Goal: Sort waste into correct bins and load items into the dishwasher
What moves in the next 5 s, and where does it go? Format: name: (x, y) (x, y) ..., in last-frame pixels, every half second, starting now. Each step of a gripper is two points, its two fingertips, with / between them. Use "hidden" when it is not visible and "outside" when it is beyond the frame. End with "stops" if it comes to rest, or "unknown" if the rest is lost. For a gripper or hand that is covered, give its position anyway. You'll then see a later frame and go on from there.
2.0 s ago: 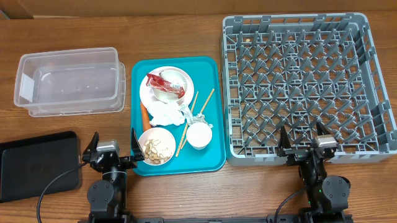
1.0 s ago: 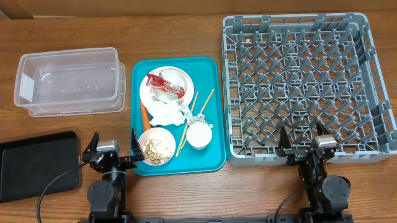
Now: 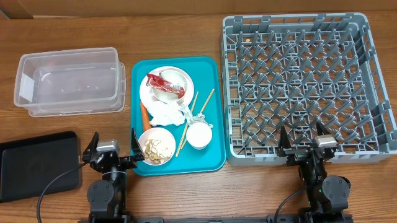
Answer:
robot's left gripper: (98, 133)/(132, 129) (98, 133)/(132, 129) (98, 133)/(132, 129) (99, 133)/(133, 129) (88, 127)/(128, 127) (106, 95)/(144, 99) (137, 90)/(158, 88) (132, 94)/(159, 83) (140, 92)/(163, 82) (150, 87)/(172, 78) (156, 92)/(174, 85)

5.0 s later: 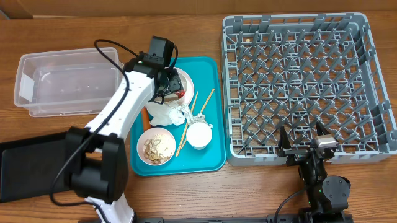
red wrapper: (166, 85) (166, 85) (166, 85) (166, 86) (166, 86) (165, 87) (165, 85) (118, 85) (71, 85) (64, 86) (67, 88)
robot's left gripper: (156, 92)/(174, 85) (159, 90)/(173, 85) (160, 88)/(173, 83) (159, 88)/(171, 83) (158, 91)/(170, 86) (162, 90)/(166, 87) (164, 82)/(164, 82) (112, 62)/(112, 62) (57, 86)/(57, 86) (52, 93)/(60, 78) (52, 72)/(63, 54)

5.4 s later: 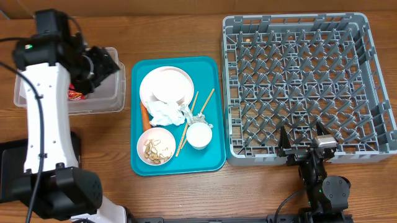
robot's left gripper: (101, 83)/(119, 69) (133, 89)/(158, 83) (138, 98)/(162, 93) (143, 107)/(166, 103) (146, 111)/(167, 107) (145, 110)/(165, 107) (156, 108)/(175, 108) (161, 117)/(180, 118) (160, 117)/(178, 117) (163, 116)/(177, 117) (168, 116)/(172, 116)

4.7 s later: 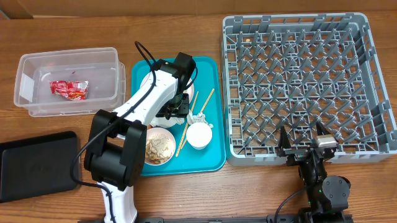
large crumpled white napkin: (166, 115) (164, 118) hidden hidden (85, 77) (92, 86) (93, 89) hidden hidden (92, 88) (92, 88)
robot's left gripper: (164, 115)/(177, 115) (169, 118)/(169, 118) (162, 107)/(162, 107) (118, 76)/(118, 76) (85, 73)/(85, 73) (94, 82)/(98, 79) (89, 81)/(107, 72) (119, 80)/(137, 71) (159, 82)/(190, 76) (186, 86)/(197, 85) (179, 97)/(191, 94)

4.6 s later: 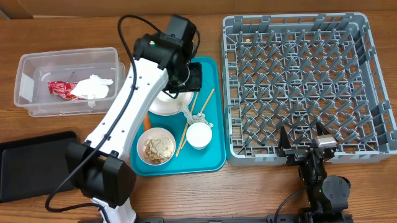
small twisted white tissue: (195, 116) (195, 116) (195, 116) (195, 116) (195, 116) (195, 116) (194, 117) (195, 115) (188, 102) (139, 79) (67, 81)
robot's left gripper: (186, 88)/(198, 87) (178, 99)/(192, 95) (178, 110)/(191, 105) (178, 113)/(191, 108) (180, 112)/(190, 108) (180, 112)/(190, 108) (184, 114)/(191, 111) (187, 114)/(187, 114) (188, 91)/(188, 91) (123, 68)/(123, 68) (55, 78)/(55, 78)

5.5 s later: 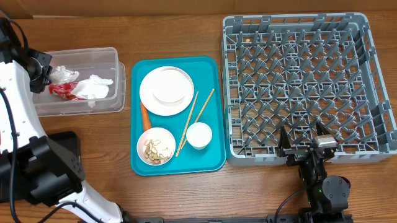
small twisted white tissue: (63, 75) (50, 102) (52, 103) stops
black tray: (38, 166) (38, 166) (38, 166) (38, 166) (38, 166) (38, 166) (38, 166) (38, 166) (38, 166) (38, 166) (57, 159)
robot's left gripper: (46, 75)/(46, 75) (48, 81)/(51, 68) (70, 78)/(73, 71) (103, 91)/(103, 91) (138, 101)/(138, 101) (170, 103)/(175, 102) (107, 101)/(107, 101) (45, 138)/(45, 138) (58, 165)/(58, 165) (74, 166)/(74, 166) (97, 146)/(97, 146)

